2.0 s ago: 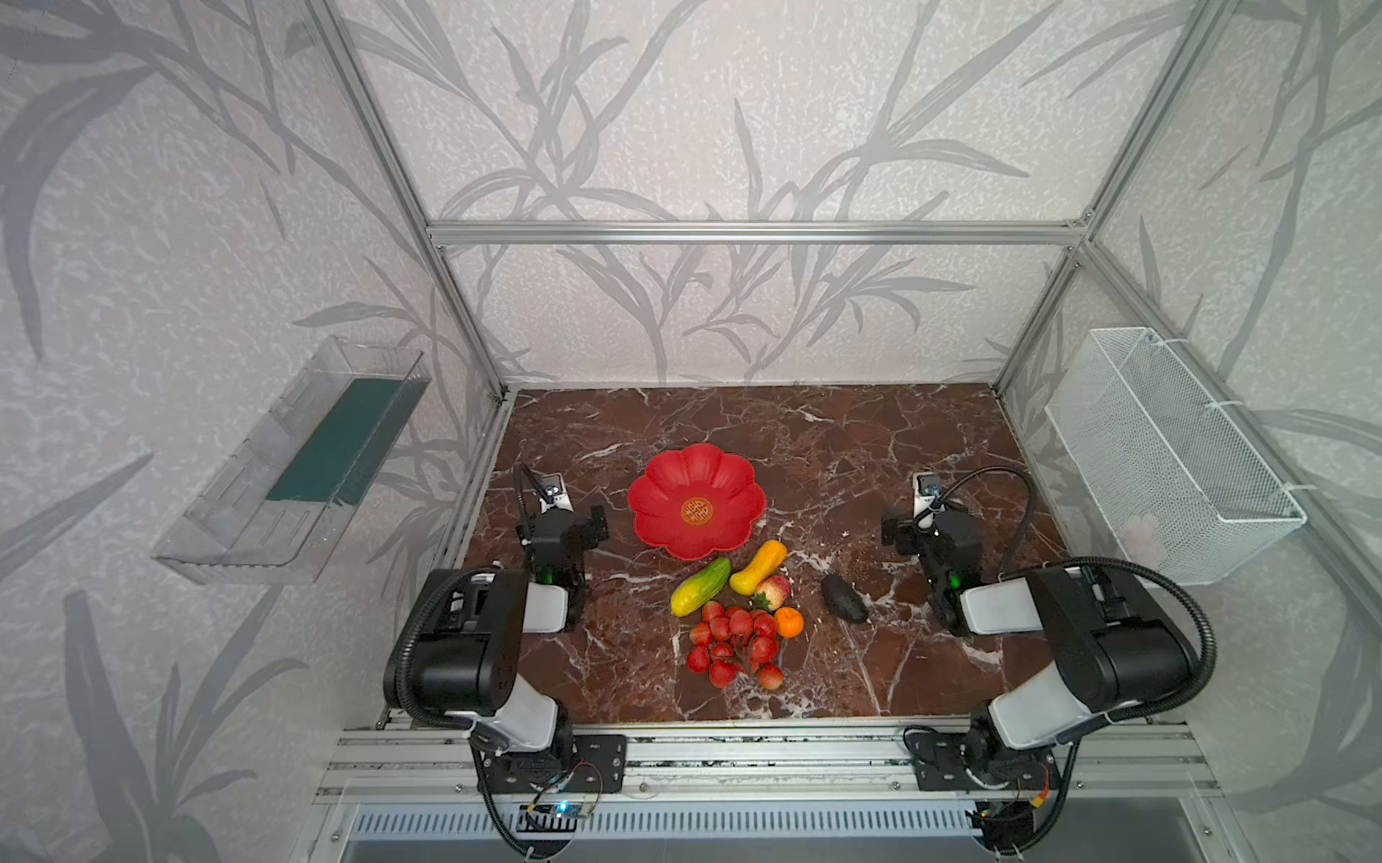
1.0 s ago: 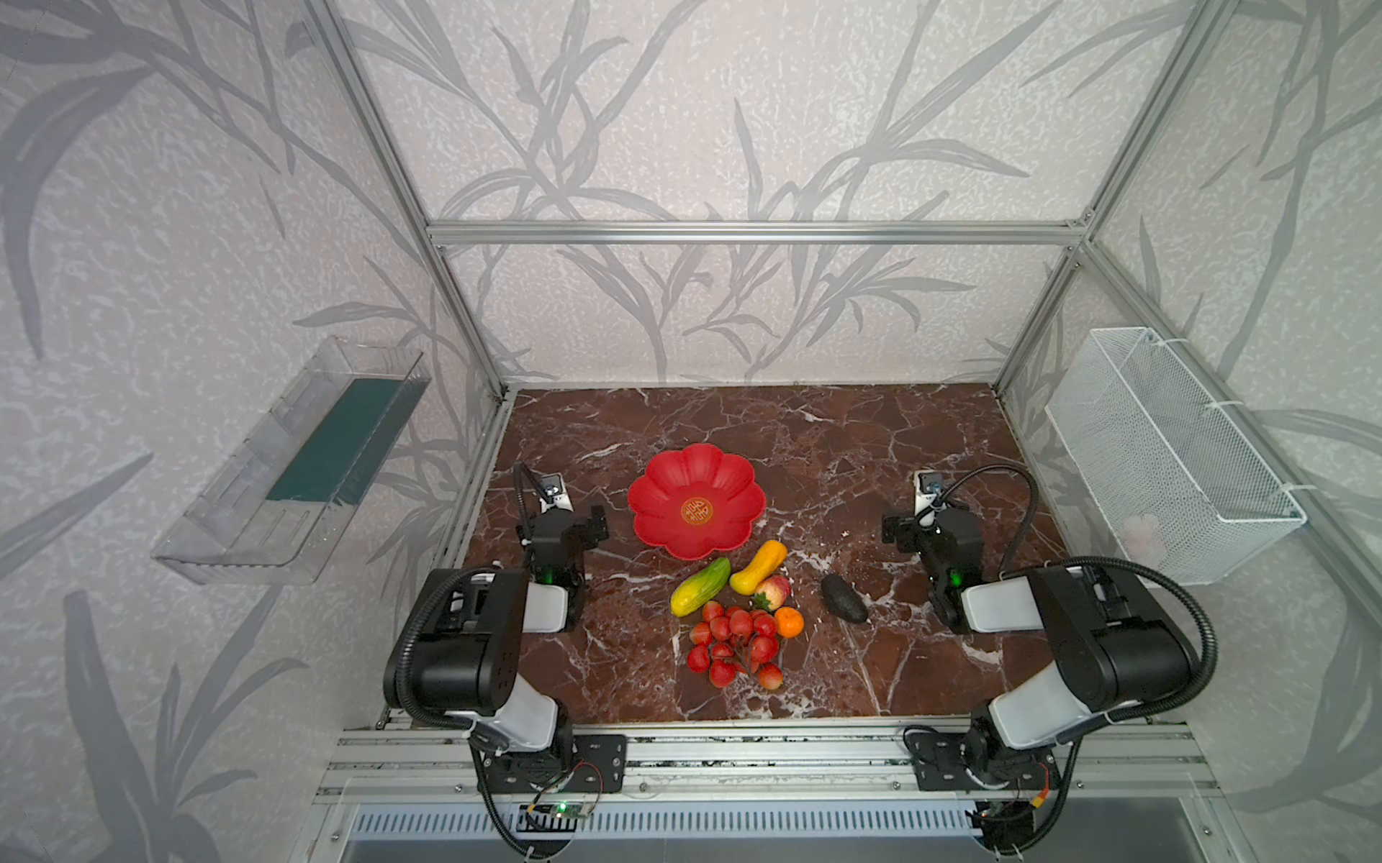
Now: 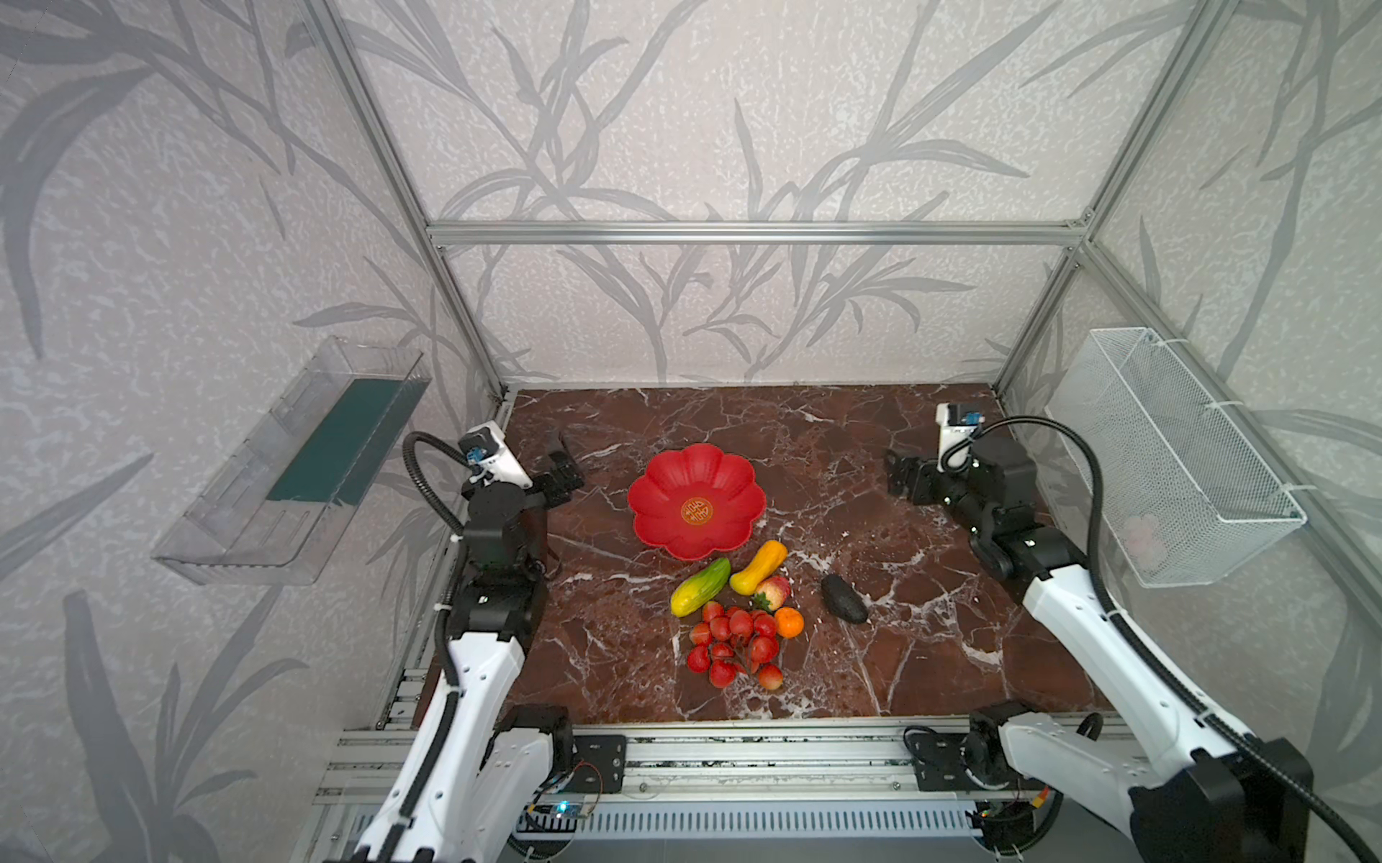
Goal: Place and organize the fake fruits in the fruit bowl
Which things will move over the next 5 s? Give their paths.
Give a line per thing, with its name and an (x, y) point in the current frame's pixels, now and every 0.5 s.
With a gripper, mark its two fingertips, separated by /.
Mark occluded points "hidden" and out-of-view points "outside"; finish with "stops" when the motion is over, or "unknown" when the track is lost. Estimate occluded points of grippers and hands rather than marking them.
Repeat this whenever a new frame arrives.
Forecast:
dark avocado: (844, 598) (844, 598) (833, 581) (805, 538) (725, 507) (703, 513) (702, 513) (702, 513) (702, 513) hidden hidden
robot's left gripper: (503, 454)/(561, 434) (512, 512)/(570, 494) (511, 517)/(569, 499) (511, 517)/(570, 499) (514, 519)/(572, 501) (520, 519)/(576, 502) (584, 531)/(625, 525) (662, 582)/(700, 593) (675, 582)/(714, 596) (689, 583)/(717, 593) (698, 583)/(718, 592)
robot's right gripper: (884, 449)/(933, 447) (829, 612)/(871, 594) (829, 611)/(859, 597) (802, 551)/(821, 542) (715, 511)/(731, 502) (688, 516)/(712, 501) (708, 505)/(751, 480) (798, 523)/(845, 510) (818, 523)/(866, 514) stops

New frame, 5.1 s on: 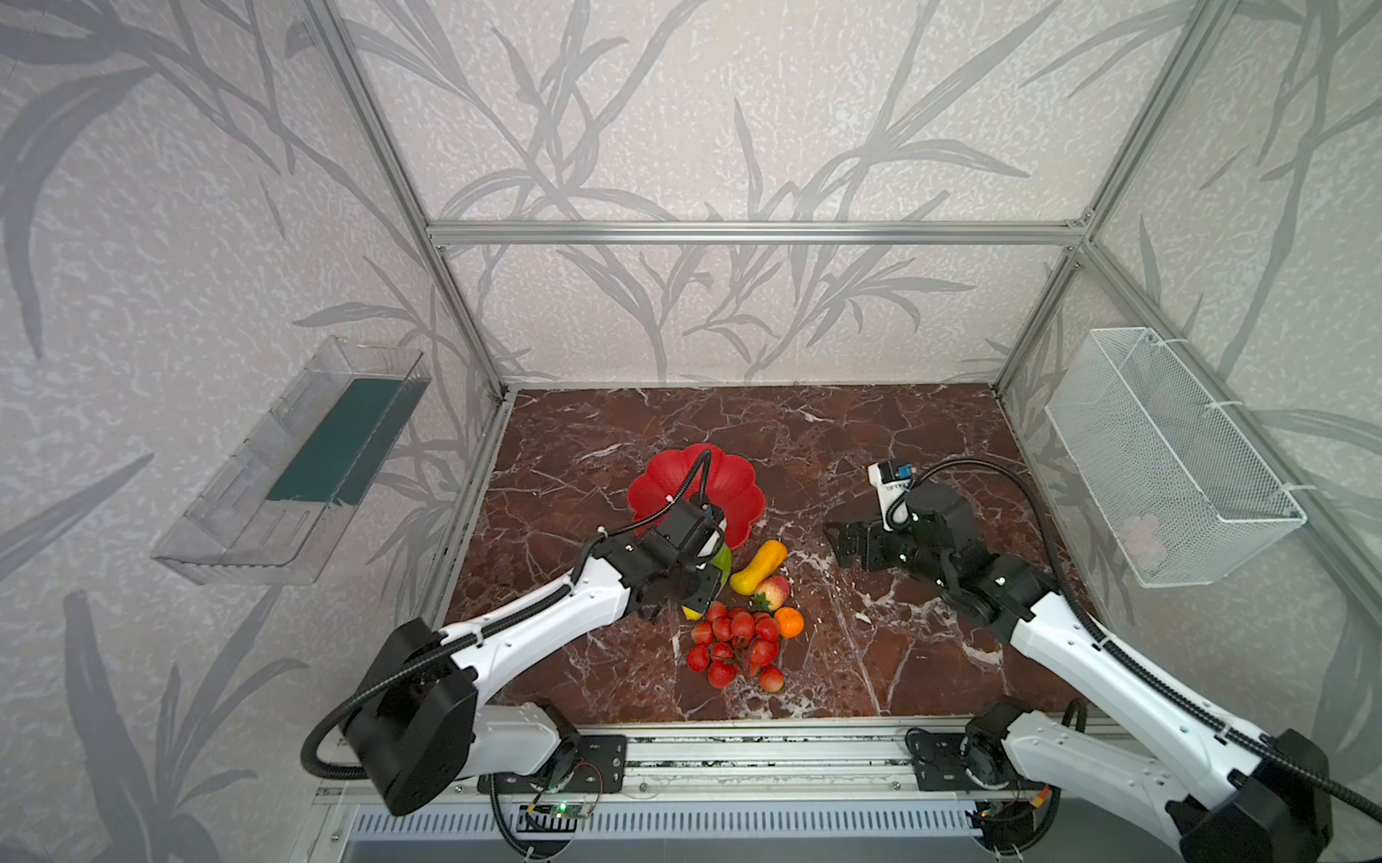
green-yellow mango: (708, 583) (704, 528) (673, 495) stops
small orange: (788, 621) (788, 621) (788, 621) (788, 621) (788, 621) (790, 621) hidden hidden (704, 481) stops
robot's left gripper: (700, 581)/(720, 590) (687, 519)/(710, 527) (663, 498)/(683, 496) (662, 504)/(684, 499) (647, 480)/(682, 471) (580, 494)/(630, 484) (571, 528)/(620, 518) (568, 543)/(616, 533) (589, 542)/(630, 535) (699, 546)/(732, 554) (745, 552)/(777, 566)
robot's right gripper: (826, 526)/(874, 516) (826, 533)/(875, 523) (813, 569)/(856, 554) (785, 613)/(819, 598) (774, 621)/(801, 611) (797, 613)/(815, 606) (750, 519)/(767, 509) (708, 500)/(724, 489) (708, 504)/(742, 484) (808, 508)/(857, 493) (855, 534)/(905, 528)

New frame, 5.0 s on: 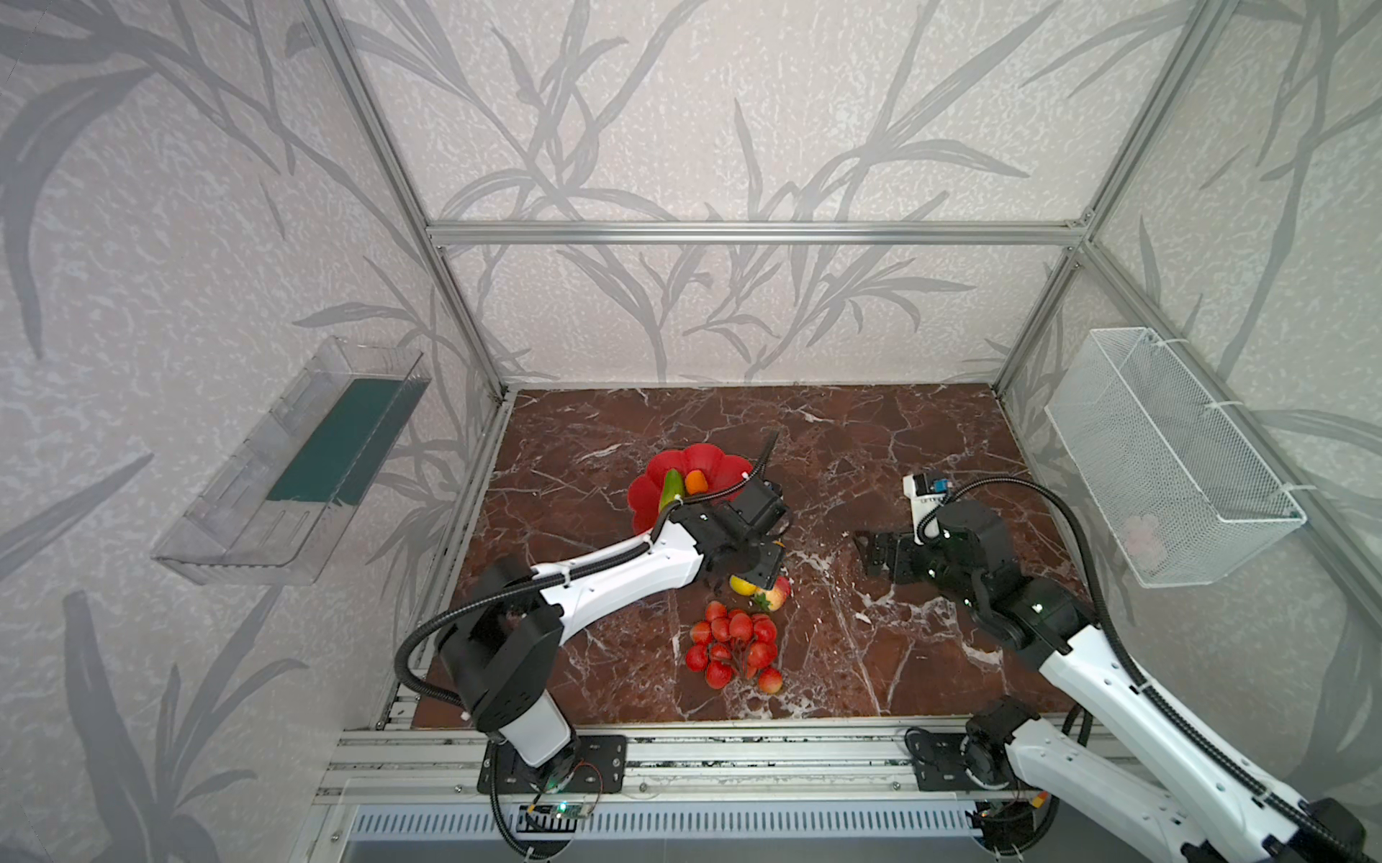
elongated yellow-orange fruit: (758, 567) (758, 567) (760, 570) (773, 516) (719, 481) (725, 490) stops
robot's left gripper: (745, 552)/(777, 566) (751, 560)/(783, 575) (758, 566)/(776, 575) (768, 512)/(786, 518) (716, 479)/(733, 477) (724, 489)/(740, 486) (716, 473)/(745, 468) (624, 457)/(674, 457) (574, 511)/(630, 509) (560, 524)/(618, 521) (553, 535)/(611, 531)
robot's right gripper: (855, 534)/(905, 528) (862, 539)/(913, 533) (866, 538)/(918, 532) (869, 537)/(920, 532) (860, 556)/(911, 547) (840, 592)/(883, 583) (806, 606)/(847, 592) (771, 605)/(808, 593) (765, 599)/(795, 591) (777, 577)/(798, 572) (757, 553)/(799, 536)

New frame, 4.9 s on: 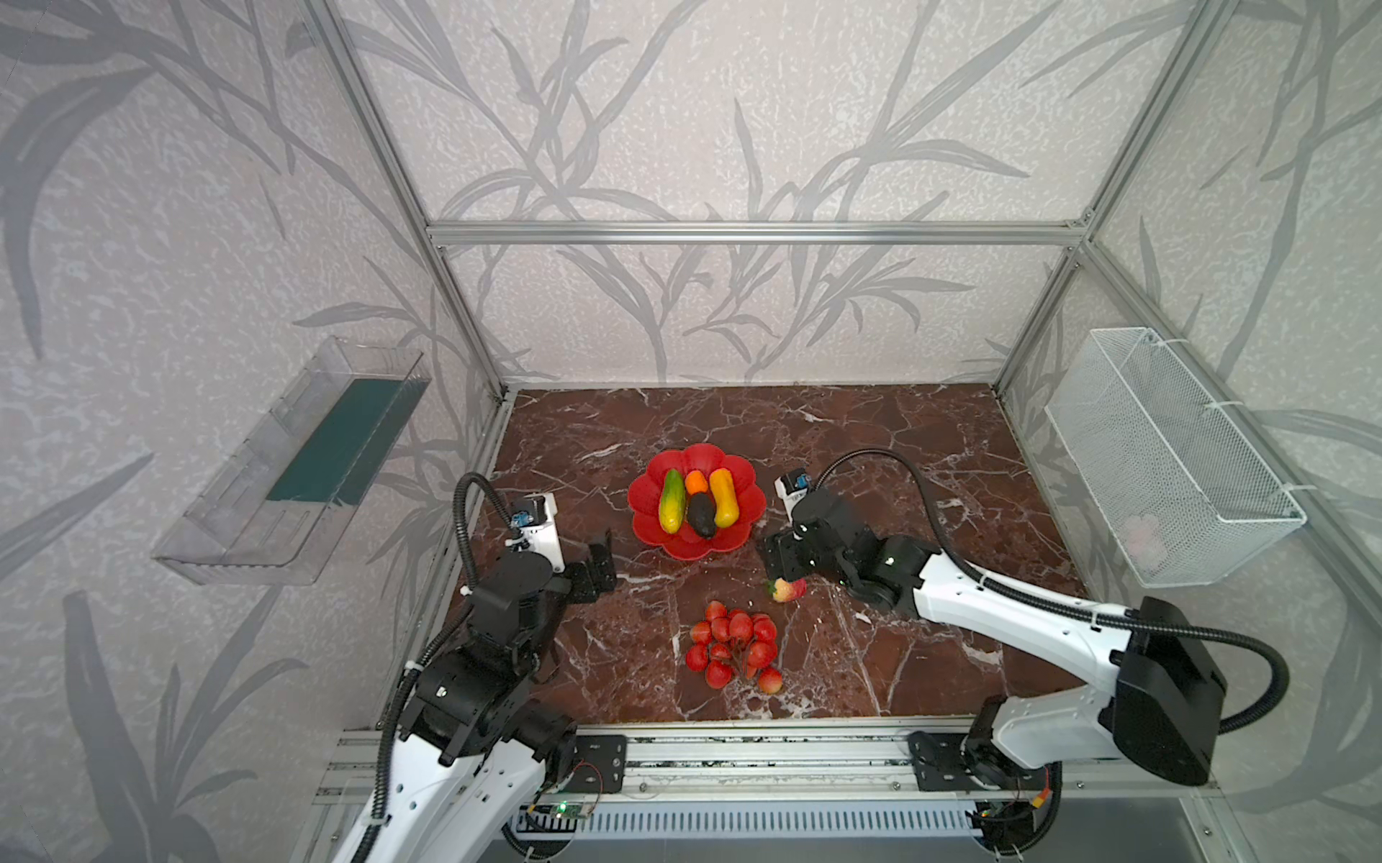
red-yellow peach with leaf: (788, 587) hidden (788, 587) (750, 528) hidden (687, 537) (691, 537) (687, 537) (687, 537) hidden (689, 537)
bunch of red berries: (734, 645) (734, 645) (734, 645) (734, 645) (734, 645) (734, 645) (734, 645) (736, 645) (756, 639) (775, 559) (741, 483)
robot's left gripper: (553, 535)/(611, 531) (553, 536)/(612, 532) (551, 536)/(609, 532) (552, 537)/(610, 532) (593, 563)/(638, 561) (642, 596)/(672, 591) (707, 667)/(738, 668) (738, 677)/(764, 676) (759, 671)/(759, 671) (771, 598)/(772, 598) (741, 497)/(741, 496)
robot's right gripper: (756, 543)/(796, 529) (768, 598)/(808, 566) (772, 605)/(797, 585) (746, 540)/(768, 523) (694, 537)/(712, 521) (690, 535)/(724, 510) (791, 510)/(837, 494) (809, 531)/(855, 519) (813, 534)/(859, 523) (826, 527)/(873, 517) (852, 528)/(903, 519)

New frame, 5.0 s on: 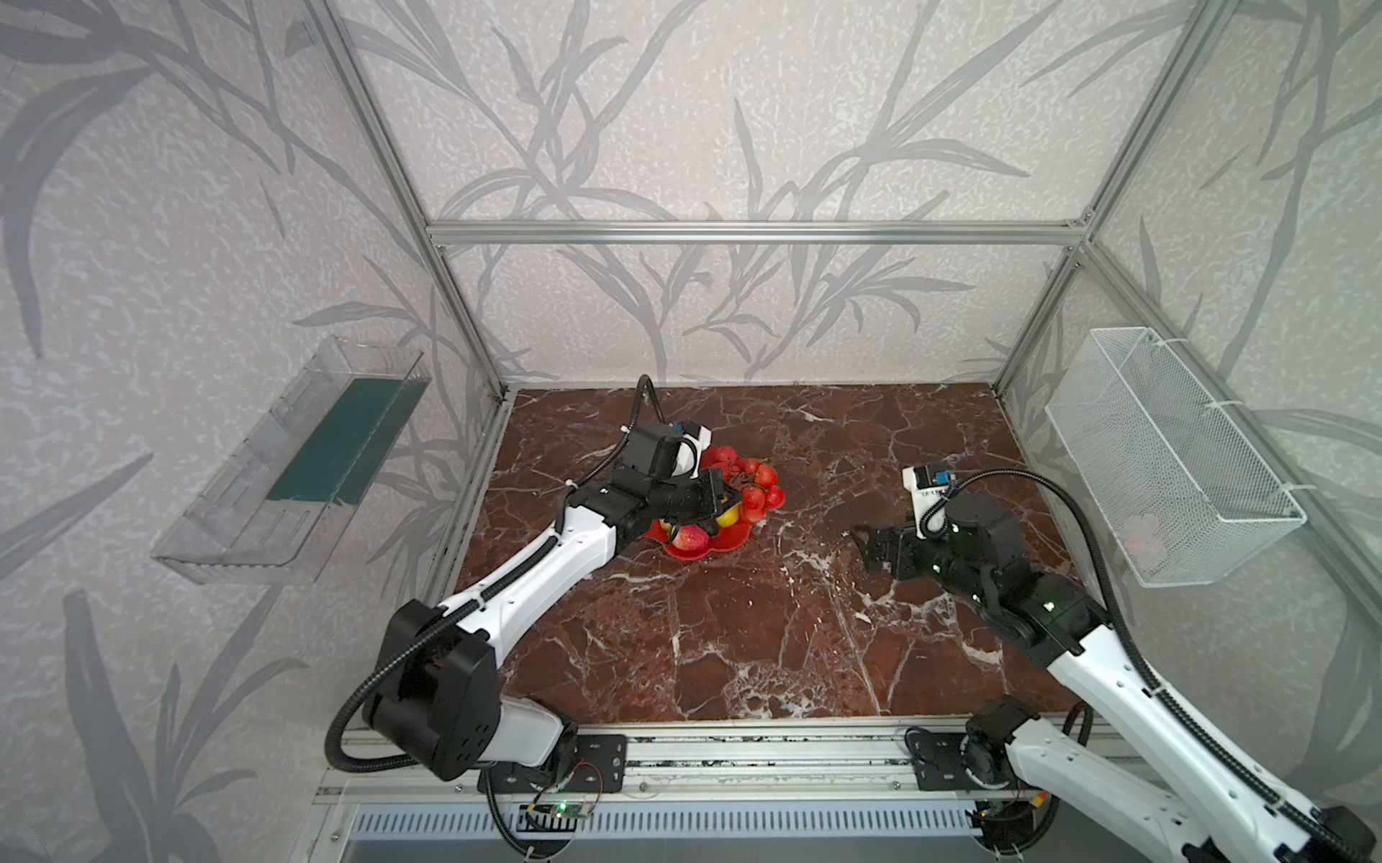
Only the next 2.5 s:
bunch of red berries: (741, 483) (715, 477) (706, 496) stops
robot's left gripper: (741, 497)/(741, 496) (714, 495)/(715, 495) (664, 512)/(705, 500) (543, 525)/(600, 512) (527, 524)/(579, 510) (532, 512)/(584, 501)
robot's right gripper: (852, 528)/(903, 519) (856, 532)/(906, 523) (859, 534)/(910, 526) (895, 508)/(951, 505) (883, 518)/(932, 510) (874, 506)/(923, 494)

